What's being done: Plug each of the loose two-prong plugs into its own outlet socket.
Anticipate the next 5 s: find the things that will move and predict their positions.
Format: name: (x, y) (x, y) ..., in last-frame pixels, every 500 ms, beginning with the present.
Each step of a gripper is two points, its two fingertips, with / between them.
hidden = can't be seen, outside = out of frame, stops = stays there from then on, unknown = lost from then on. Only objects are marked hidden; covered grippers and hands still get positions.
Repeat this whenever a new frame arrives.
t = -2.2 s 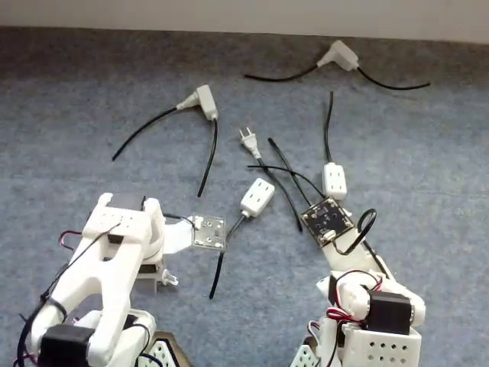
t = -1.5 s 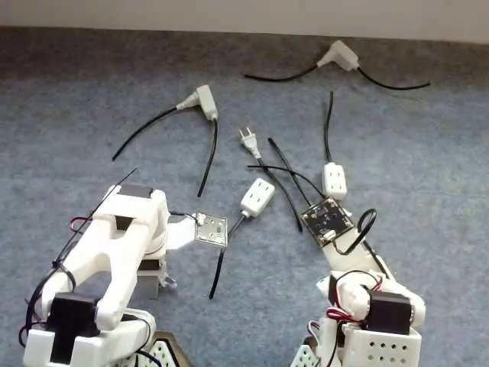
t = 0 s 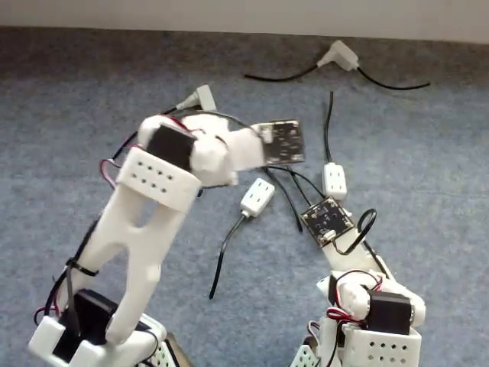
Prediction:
white two-prong plug with black cord: hidden (269, 159) (278, 145) (296, 170) (291, 178) (289, 181) (288, 180) (288, 179) (289, 179) (290, 177) (286, 171)
left gripper: (215, 168)/(221, 180) (261, 154)/(270, 163) (271, 143)/(284, 150) (289, 167)/(305, 176) (285, 174)/(300, 184) (282, 176)/(297, 186) (282, 176)/(296, 185) (281, 176)/(295, 184) (283, 176)/(295, 184) (283, 175)/(296, 182) (279, 169)/(291, 176)
right gripper: (344, 262)/(350, 258) (358, 246)/(365, 244) (365, 223)/(371, 221) (364, 177)/(369, 176) (311, 155)/(317, 154) (274, 151)/(280, 149) (306, 137)/(312, 136) (354, 121)/(359, 120) (372, 105)/(378, 105) (344, 93)/(351, 93) (363, 82)/(370, 82)

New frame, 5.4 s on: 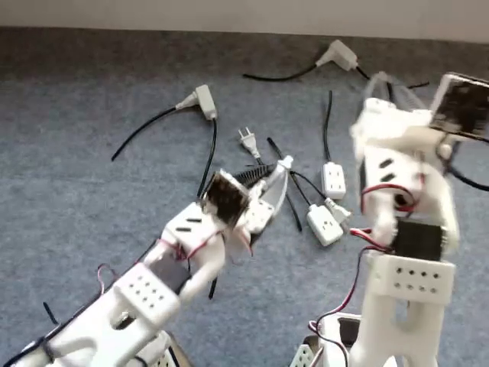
white two-prong plug with black cord: (283, 167) hidden hidden hidden (251, 193) (244, 198) (239, 201) (240, 200) hidden (249, 189) (255, 173)
white outlet socket with black cord: (257, 198) (257, 198) (257, 198) (256, 198) (255, 199) (243, 207) (233, 213) (233, 213) (233, 213) (239, 209) (241, 187)
left gripper: (276, 164)/(288, 171) (252, 160)/(265, 162) (239, 162)/(252, 162) (239, 176)/(252, 174) (243, 192)/(257, 189) (237, 200)/(251, 196) (225, 196)/(253, 191) (216, 191)/(255, 195) (215, 201)/(232, 235) (223, 203)/(236, 236) (229, 180)/(242, 200)
right gripper: (378, 74)/(384, 73) (407, 174)/(413, 176) (385, 249)/(391, 252) (380, 261)/(386, 265) stops

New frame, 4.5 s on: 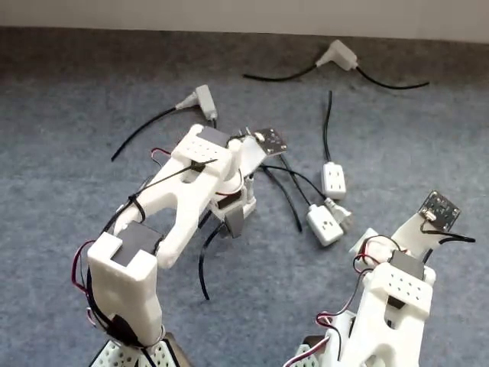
white two-prong plug with black cord: (249, 189) (255, 173) hidden hidden (245, 102) stops
white outlet socket with black cord: (239, 209) (241, 187) hidden hidden (226, 102) (229, 106) stops
white outlet socket with black cord: (334, 180) (334, 180) (334, 180) (334, 180) (334, 180) (334, 180) (334, 180) hidden hidden hidden (357, 167)
wide white outlet socket with black cord: (325, 225) (325, 225) (325, 225) (325, 225) (325, 225) (325, 225) (325, 225) hidden hidden hidden (371, 215)
left gripper: (223, 203)/(236, 236) (229, 180)/(242, 200) (239, 119)/(254, 138) (191, 105)/(206, 117) (164, 89)/(204, 101) (123, 71)/(191, 76) (98, 111)/(171, 115) (100, 184)/(172, 192) (106, 207)/(175, 221) (109, 221)/(176, 239) (112, 222)/(178, 238)
right gripper: (380, 261)/(386, 265) (380, 261)/(386, 265) (380, 261)/(386, 265) (380, 260)/(387, 263) (380, 260)/(387, 263) (388, 247)/(394, 250) (396, 211)/(402, 212) (338, 228)/(344, 227) (336, 222)/(343, 221) (341, 219)/(347, 217) (382, 208)/(388, 206)

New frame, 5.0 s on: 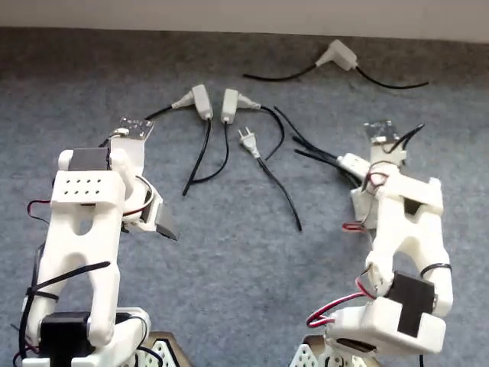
white outlet socket with black cord: (357, 167) (358, 167) (358, 167) (361, 160) (366, 154) (366, 152) (356, 151) (357, 155) hidden hidden (245, 193)
left gripper: (112, 222)/(178, 238) (112, 222)/(177, 235) (119, 224)/(185, 234) (121, 227)/(187, 236) (121, 227)/(187, 237) (121, 227)/(187, 237) (121, 227)/(187, 236) (121, 227)/(187, 236) (123, 229)/(189, 234) (114, 230)/(179, 219) (93, 233)/(152, 203)
right gripper: (382, 208)/(388, 206) (423, 196)/(432, 194) (374, 177)/(394, 164) (358, 170)/(381, 152) (362, 166)/(380, 146) (361, 165)/(379, 144) (351, 162)/(368, 141) (350, 164)/(366, 148) (356, 131)/(375, 122) (304, 133)/(321, 135) (238, 178)/(256, 188)

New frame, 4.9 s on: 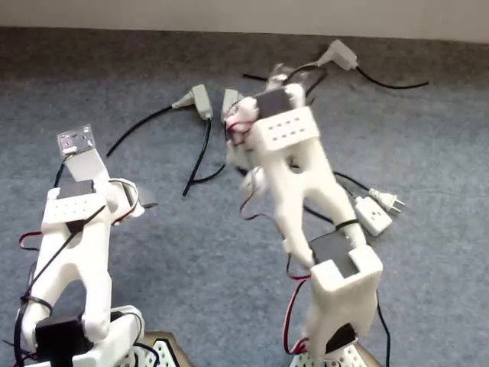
white outlet socket with black cord: (254, 183) (208, 232) (205, 232) stops
white two-prong plug with black cord: hidden (250, 144) hidden hidden (250, 144) (256, 140) (263, 143) (267, 150) hidden hidden hidden
left gripper: (97, 232)/(157, 204) (76, 236)/(131, 198) (76, 236)/(131, 198) (78, 236)/(133, 198) (82, 235)/(139, 198) (83, 235)/(139, 196) (83, 235)/(139, 195) (83, 235)/(139, 195) (83, 235)/(139, 195) (83, 235)/(139, 195) (73, 234)/(127, 193)
right gripper: (248, 168)/(264, 178) (202, 216)/(221, 229) (210, 181)/(236, 190) (231, 143)/(263, 147) (265, 150)/(293, 145) (271, 169)/(294, 156) (280, 168)/(301, 154) (282, 165)/(303, 151) (264, 159)/(283, 148) (271, 155)/(282, 148) (246, 154)/(256, 147)

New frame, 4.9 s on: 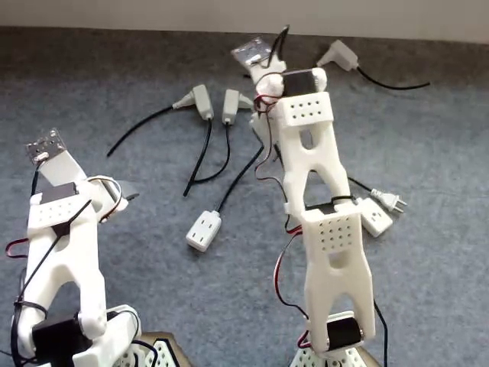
white outlet socket with black cord: (203, 231) (203, 231) (203, 231) (203, 231) (203, 231) (203, 231) (203, 231) (204, 231) (203, 232) (199, 236) (192, 239)
left gripper: (83, 235)/(139, 195) (31, 233)/(76, 184) (47, 230)/(98, 195) (63, 228)/(121, 205) (85, 228)/(144, 216) (123, 237)/(171, 224) (140, 223)/(187, 209) (159, 215)/(207, 207) (161, 229)/(211, 228) (155, 232)/(206, 232) (147, 235)/(198, 233)
right gripper: (265, 140)/(276, 133) (167, 212)/(175, 202) (209, 176)/(222, 167) (251, 140)/(269, 133) (289, 112)/(311, 106) (310, 116)/(332, 110) stops

